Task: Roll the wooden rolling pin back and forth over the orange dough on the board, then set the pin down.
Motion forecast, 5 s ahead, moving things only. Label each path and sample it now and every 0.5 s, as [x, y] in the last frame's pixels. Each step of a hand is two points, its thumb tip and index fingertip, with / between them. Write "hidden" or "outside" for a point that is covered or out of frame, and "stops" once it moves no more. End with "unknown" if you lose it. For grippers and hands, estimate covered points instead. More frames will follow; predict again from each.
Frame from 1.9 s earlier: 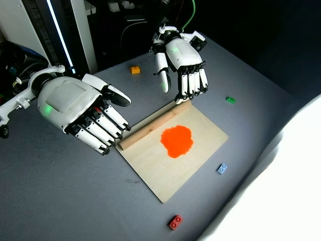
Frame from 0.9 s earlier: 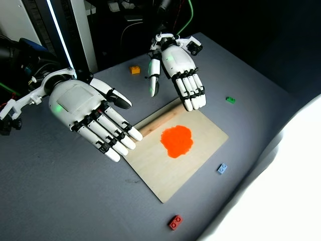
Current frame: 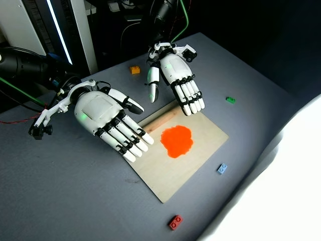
wooden rolling pin: [155, 125] [155, 125] [155, 125] [156, 125] [156, 126] [158, 127] [158, 128] [159, 129] [160, 130] [162, 131] [164, 133]
left robot hand: [142, 111]/[152, 142] [147, 114]/[159, 144] [151, 113]/[161, 141] [151, 114]/[162, 140] [151, 117]/[163, 143] [151, 122]/[164, 146] [151, 123]/[164, 147] [151, 124]/[164, 148] [153, 125]/[165, 150] [154, 128]/[167, 153] [156, 130]/[168, 156]
right robot hand: [152, 101]/[189, 114] [149, 102]/[184, 116] [148, 108]/[182, 121] [148, 110]/[182, 123] [151, 113]/[185, 124] [153, 114]/[187, 126] [156, 116]/[190, 128] [159, 119]/[193, 130] [161, 121]/[196, 132] [161, 123]/[198, 134] [163, 126]/[200, 136]

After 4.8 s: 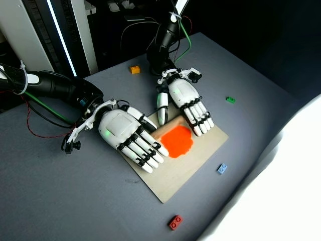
wooden rolling pin: [163, 132] [165, 134] [167, 136] [169, 138] [171, 140] [173, 142] [175, 145] [177, 147] [178, 149] [179, 150] [181, 152]
left robot hand: [155, 129]/[168, 155] [158, 132]/[170, 158] [160, 134]/[172, 161] [162, 135]/[174, 163] [165, 137]/[176, 166] [165, 140]/[177, 170] [166, 143]/[178, 173] [167, 146]/[180, 176] [168, 147]/[181, 178] [169, 149]/[182, 180] [170, 151]/[184, 182]
right robot hand: [162, 125]/[199, 135] [164, 127]/[201, 137] [165, 129]/[204, 139] [167, 130]/[206, 140] [169, 132]/[208, 142] [171, 135]/[211, 145] [173, 138]/[214, 148] [175, 141]/[217, 152] [176, 142]/[217, 153] [177, 143]/[217, 154] [178, 144]/[217, 155]

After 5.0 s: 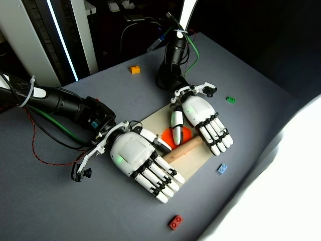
wooden rolling pin: [181, 152] [181, 153] [182, 154] [183, 156] [185, 159] [187, 162] [188, 165] stops
left robot hand: [170, 151]/[184, 182] [170, 152]/[184, 184] [171, 153]/[184, 185] [172, 154]/[185, 187] [173, 156]/[186, 190] [174, 157]/[188, 191] [175, 157]/[189, 191] [176, 158]/[190, 191] [176, 158]/[190, 192] [176, 157]/[191, 191] [176, 155]/[192, 188]
right robot hand: [178, 144]/[217, 155] [178, 145]/[218, 156] [179, 147]/[220, 158] [182, 148]/[222, 159] [184, 151]/[225, 161] [187, 152]/[227, 163] [188, 154]/[229, 164] [190, 155]/[229, 164] [190, 154]/[228, 164] [189, 152]/[227, 164] [186, 151]/[224, 163]

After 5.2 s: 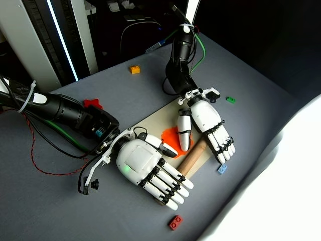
wooden rolling pin: [186, 167] [185, 167] [184, 167] [183, 166] [181, 165] [180, 164] [179, 163] [176, 161] [174, 160] [173, 159] [173, 158]
left robot hand: [177, 155]/[193, 187] [177, 156]/[193, 188] [176, 156]/[192, 189] [174, 156]/[190, 187] [172, 155]/[188, 186] [171, 154]/[187, 186] [170, 153]/[184, 186] [168, 151]/[180, 184] [165, 149]/[177, 180] [165, 145]/[177, 178] [168, 143]/[181, 175]
right robot hand: [185, 150]/[222, 163] [181, 148]/[218, 162] [179, 147]/[216, 161] [178, 145]/[214, 160] [176, 143]/[212, 158] [174, 140]/[209, 155] [171, 136]/[207, 151] [171, 134]/[207, 148] [171, 132]/[207, 146] [169, 129]/[204, 143] [166, 125]/[201, 139]

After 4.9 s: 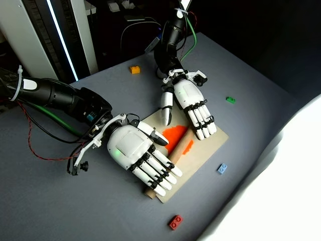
wooden rolling pin: [173, 158] [173, 157] [171, 156] [169, 154] [166, 153] [162, 150] [159, 149] [156, 148] [154, 146] [153, 145] [152, 144]
left robot hand: [168, 143]/[181, 175] [169, 144]/[183, 175] [167, 143]/[180, 174] [165, 142]/[177, 173] [161, 142]/[173, 173] [159, 140]/[170, 171] [155, 140]/[166, 170] [152, 140]/[162, 170] [150, 140]/[161, 170] [150, 139]/[160, 169] [151, 137]/[158, 167]
right robot hand: [166, 125]/[201, 139] [164, 124]/[199, 138] [162, 122]/[197, 136] [160, 120]/[195, 135] [158, 118]/[193, 133] [153, 115]/[187, 131] [152, 112]/[185, 129] [152, 110]/[184, 127] [152, 108]/[185, 126] [152, 107]/[183, 125] [151, 106]/[180, 125]

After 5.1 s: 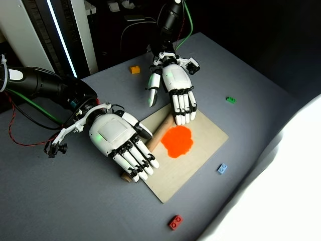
left robot hand: [151, 137]/[158, 167] [151, 137]/[158, 167] [151, 137]/[157, 167] [150, 137]/[156, 166] [147, 136]/[154, 165] [146, 136]/[153, 164] [148, 135]/[155, 165] [153, 124]/[164, 156] [148, 116]/[156, 148] [135, 110]/[137, 142] [127, 116]/[129, 141]
right robot hand: [150, 106]/[179, 125] [152, 107]/[180, 125] [153, 108]/[180, 127] [154, 109]/[181, 128] [155, 110]/[183, 129] [155, 111]/[185, 131] [155, 112]/[185, 133] [152, 113]/[181, 137] [150, 108]/[176, 133] [147, 99]/[170, 123] [147, 95]/[165, 109]

